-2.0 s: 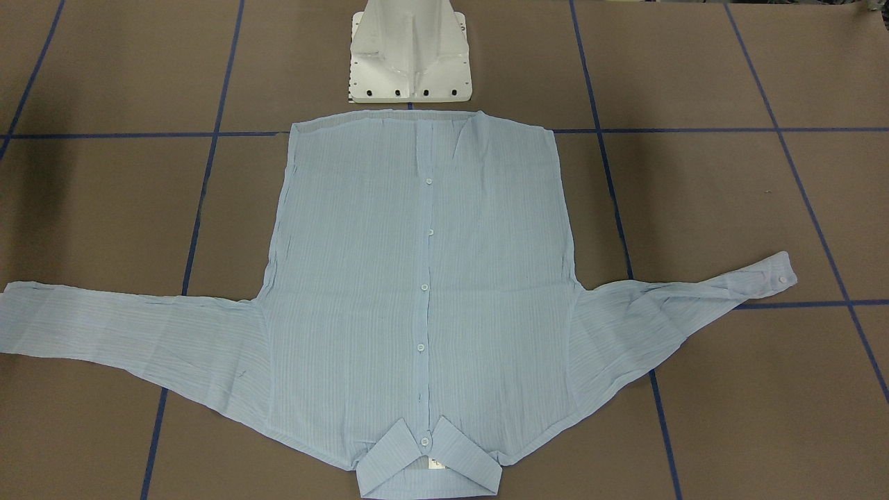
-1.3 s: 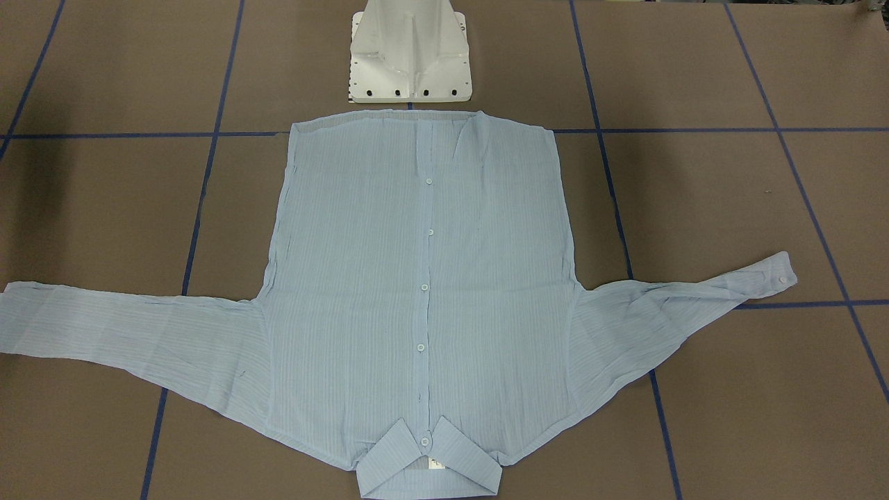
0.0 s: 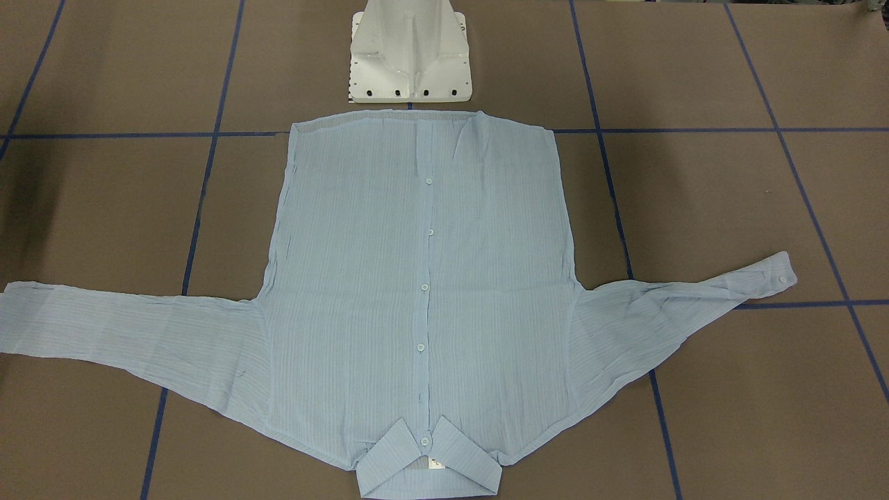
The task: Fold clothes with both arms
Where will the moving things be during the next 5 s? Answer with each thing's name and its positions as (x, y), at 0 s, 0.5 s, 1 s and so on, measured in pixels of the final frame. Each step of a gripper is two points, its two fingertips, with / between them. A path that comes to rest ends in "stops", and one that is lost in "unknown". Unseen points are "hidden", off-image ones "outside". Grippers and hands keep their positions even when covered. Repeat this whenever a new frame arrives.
light blue shirt: (413, 303) (413, 303) (413, 303) (413, 303) (413, 303) (413, 303) (413, 303) (414, 303) (418, 303) (430, 302) (440, 301)
robot's right gripper: outside outside outside outside (11, 337)/outside (11, 340)/outside (6, 343)/outside outside (65, 345)/(65, 345) (246, 338)/(245, 338) (409, 350)/(409, 350)

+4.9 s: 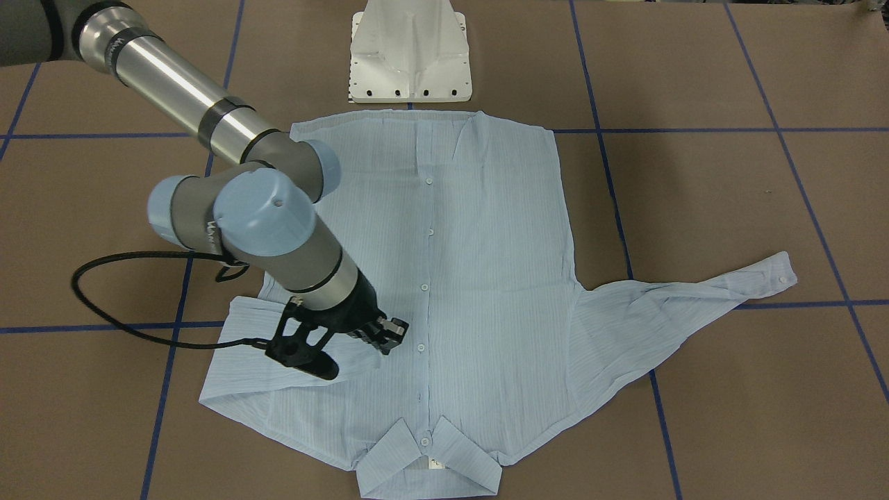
robot's left gripper: outside outside outside outside/(851, 197) (869, 225)/(823, 218) (846, 250)/(802, 244) (825, 272)/(786, 267) (818, 282)/(784, 278) (808, 282)/(780, 278) (794, 281)/(779, 278) (767, 277)/(767, 277)
robot's right gripper: (384, 349)/(383, 349) (461, 346)/(460, 346) (480, 334)/(478, 333) (519, 318)/(489, 310) (540, 302)/(491, 292) (525, 299)/(477, 289) (518, 296)/(471, 287) (520, 292)/(473, 284) stops

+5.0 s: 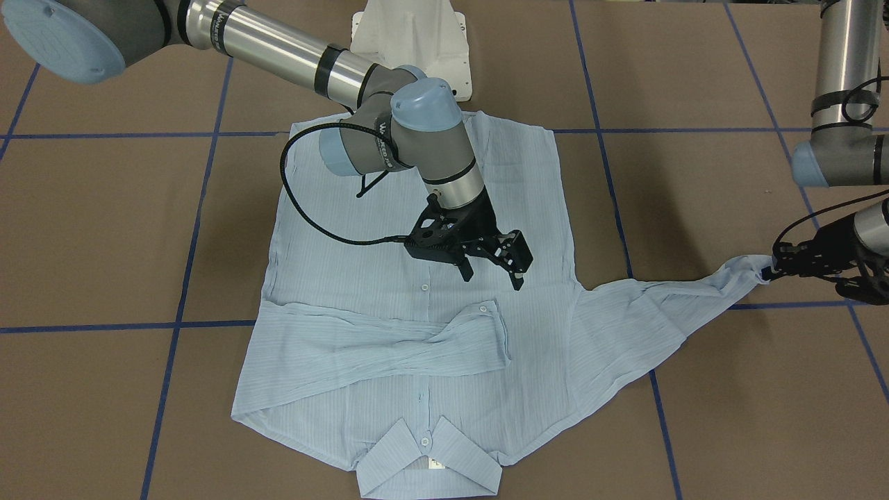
light blue shirt: (443, 300) (435, 300) (428, 300) (423, 300) stops
robot's left gripper: (763, 276)/(763, 276) (654, 279)/(654, 279) (510, 289)/(510, 289) (398, 305)/(397, 305) (344, 308)/(343, 307) (337, 300)/(309, 291) (388, 270)/(339, 255) (470, 264)/(426, 249) (490, 264)/(447, 249) stops
robot's right gripper: (518, 287)/(471, 280) (487, 289)/(442, 282) (373, 318)/(330, 309) (296, 331)/(254, 321) (223, 335)/(182, 327) (211, 330)/(171, 323) (276, 284)/(240, 277) (334, 171)/(295, 159) (329, 143)/(293, 129) (317, 143)/(283, 129) (318, 135)/(287, 123)

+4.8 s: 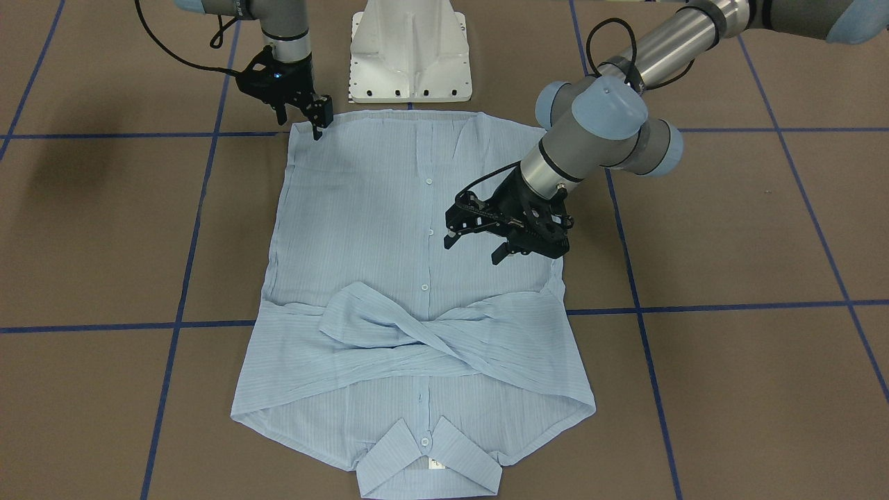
robot's left gripper: (491, 262)/(447, 246) (491, 261)/(447, 245) (491, 261)/(447, 245) (490, 241)/(448, 228) (543, 169)/(508, 162) (556, 130)/(525, 132) (557, 132)/(529, 135) (558, 135)/(533, 139) (558, 137)/(535, 141) (549, 133)/(534, 136) (540, 131)/(540, 131)
robot's right gripper: (317, 139)/(284, 126) (315, 133)/(292, 124) (305, 131)/(303, 130) (304, 131)/(304, 131) (304, 132)/(304, 132) (305, 131)/(305, 130) stops

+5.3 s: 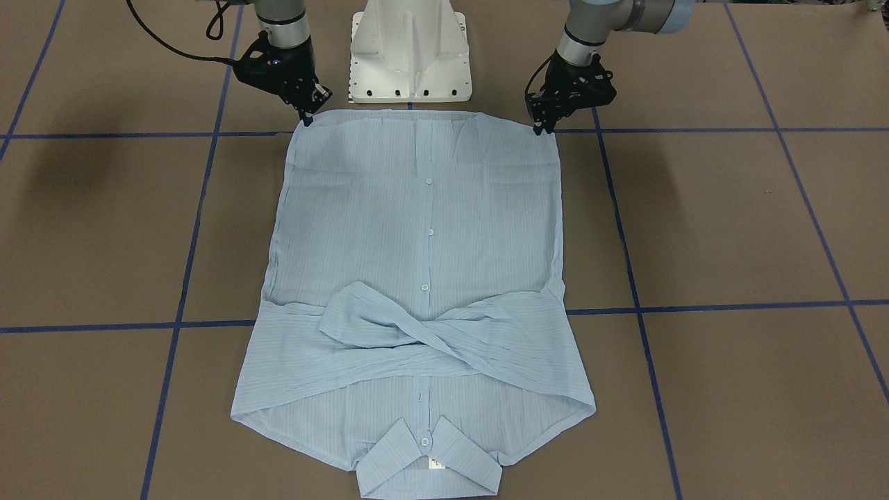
light blue shirt: (418, 300) (418, 300) (418, 300) (418, 300) (417, 299) (417, 298) (415, 296) (414, 295) (413, 302) (414, 339) (414, 350)
robot's left gripper: (543, 134)/(539, 135) (548, 134)/(531, 137) (554, 134)/(538, 138) (554, 135)/(540, 138) (547, 137)/(546, 137) (537, 121)/(537, 121) (529, 84)/(529, 84) (527, 74)/(527, 74) (524, 168)/(524, 168) (554, 229)/(553, 229) (569, 305)/(569, 305)
robot's right gripper: (308, 126)/(307, 126) (307, 126)/(307, 126) (307, 127)/(307, 127) (306, 128)/(306, 127) (305, 128)/(305, 128) (303, 126)/(303, 125) (277, 103)/(277, 103) (274, 101)/(274, 101) (274, 175)/(274, 175) (237, 262)/(237, 262) (248, 344)/(247, 344)

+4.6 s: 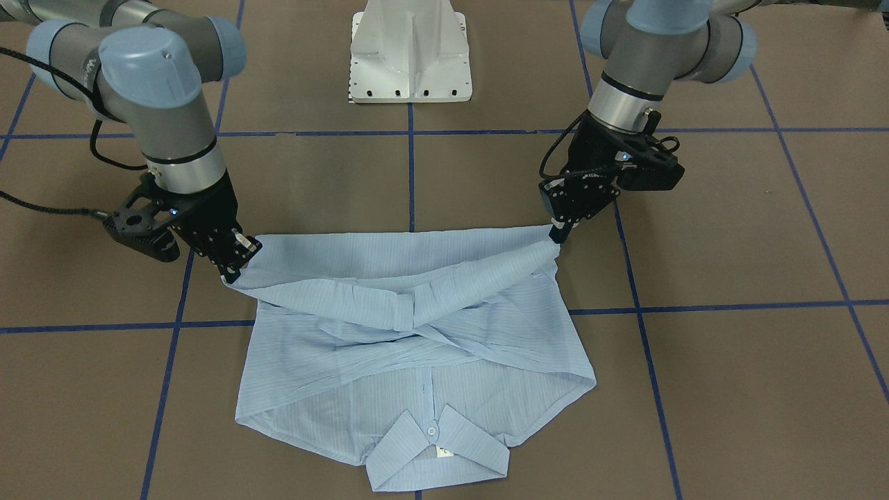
light blue shirt: (414, 347) (414, 350) (415, 354) (415, 356) (415, 356) (415, 356) (415, 356) (415, 356) (414, 352) (406, 335) (398, 318)
robot's left gripper: (556, 243)/(556, 243) (578, 319)/(578, 319) (599, 370)/(599, 370) (607, 380)/(606, 380) (613, 380)/(592, 383) (612, 375)/(590, 379) (615, 367)/(593, 370) (617, 366)/(594, 369) (619, 365)/(596, 368) (622, 364)/(599, 367) (605, 350)/(582, 352)
robot's right gripper: (234, 281)/(234, 281) (250, 357)/(249, 356) (243, 400)/(242, 400) (247, 410)/(247, 410) (263, 414)/(239, 405) (260, 333)/(226, 319) (271, 256)/(244, 244) (279, 259)/(255, 247) (275, 265)/(258, 257) (268, 261)/(268, 261) (273, 188)/(273, 188)

